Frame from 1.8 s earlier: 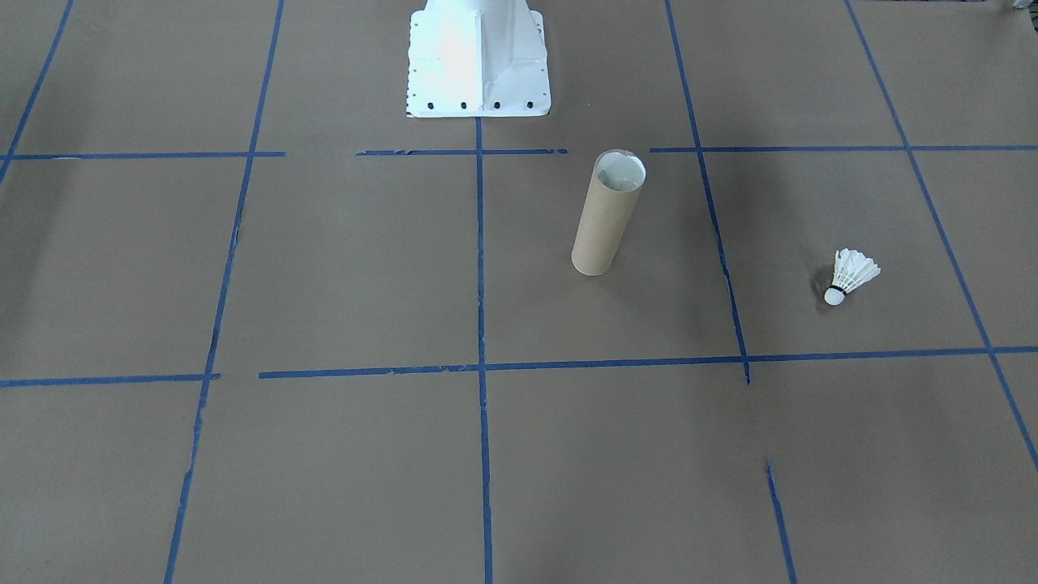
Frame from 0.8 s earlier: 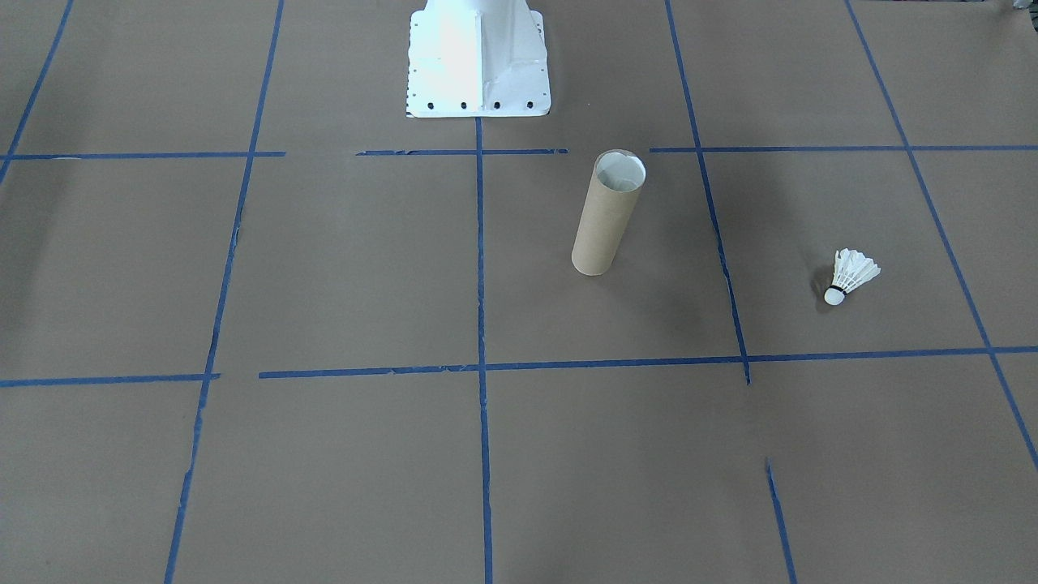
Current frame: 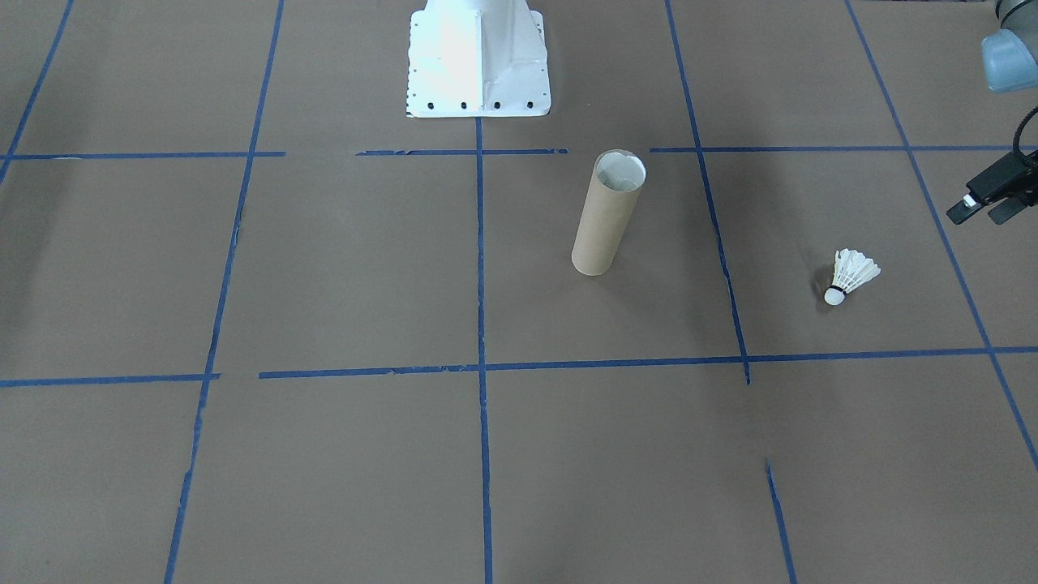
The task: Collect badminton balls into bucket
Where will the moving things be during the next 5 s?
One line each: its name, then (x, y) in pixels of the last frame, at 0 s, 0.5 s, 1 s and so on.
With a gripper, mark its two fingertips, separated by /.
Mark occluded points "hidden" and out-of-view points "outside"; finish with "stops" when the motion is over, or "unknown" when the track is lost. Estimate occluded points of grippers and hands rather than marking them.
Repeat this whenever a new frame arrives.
white shuttlecock: (850, 274) (850, 274) (850, 274) (850, 274) (850, 274) (851, 275) (853, 276) (848, 274) (836, 261) (819, 233) (817, 190)
black robot gripper: (952, 217)/(994, 219) (941, 214)/(976, 217) (927, 213)/(954, 217) (888, 228)/(899, 233) (865, 255)/(871, 260) (854, 271)/(859, 276) (846, 280)/(851, 285) (842, 274)/(847, 279) (832, 260)/(837, 265) (815, 232)/(820, 237) (811, 183)/(817, 189)

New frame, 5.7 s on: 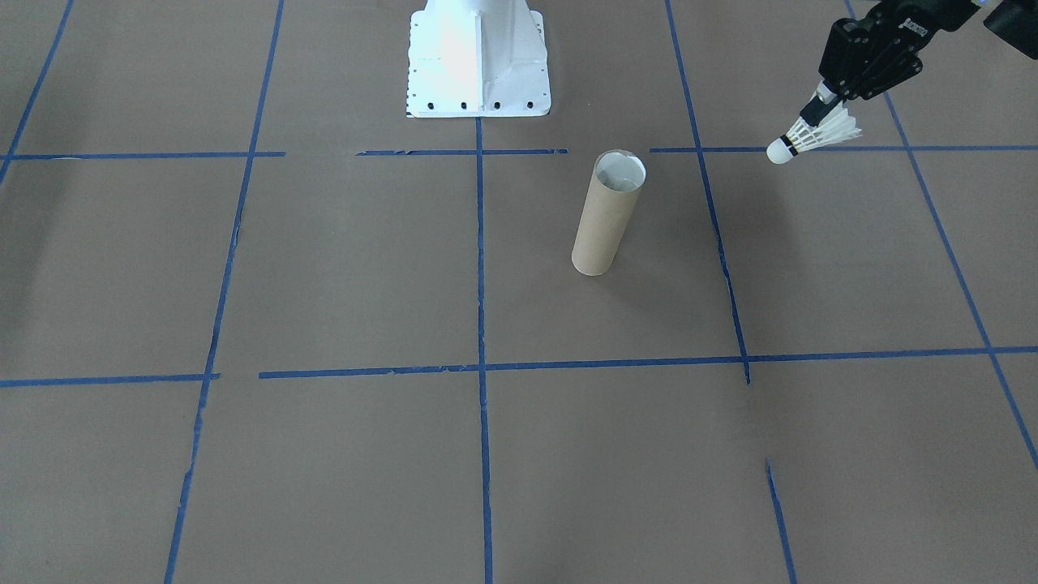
white shuttlecock: (814, 133) (761, 116) (707, 98) (637, 108) (628, 121) (634, 127) (638, 129) (623, 163) (618, 175) stops
black robot gripper: (804, 118)/(813, 125) (744, 106)/(751, 110) (683, 93)/(689, 95) (610, 111)/(615, 111) (601, 129)/(608, 127) (608, 136)/(617, 133) (612, 139)/(622, 134) (588, 141)/(634, 131) (594, 151)/(671, 143) (639, 176)/(732, 174) (724, 219)/(817, 227)

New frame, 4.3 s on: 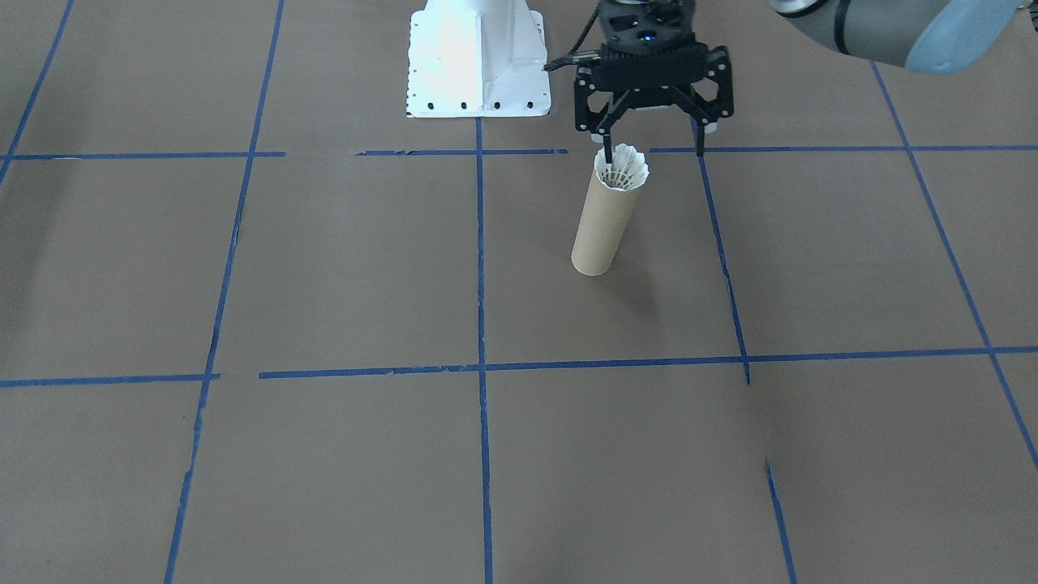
black robot gripper: (608, 161)/(701, 154) (693, 203)/(786, 207) (778, 246)/(871, 261) (884, 263)/(971, 278) outside outside outside outside outside outside outside

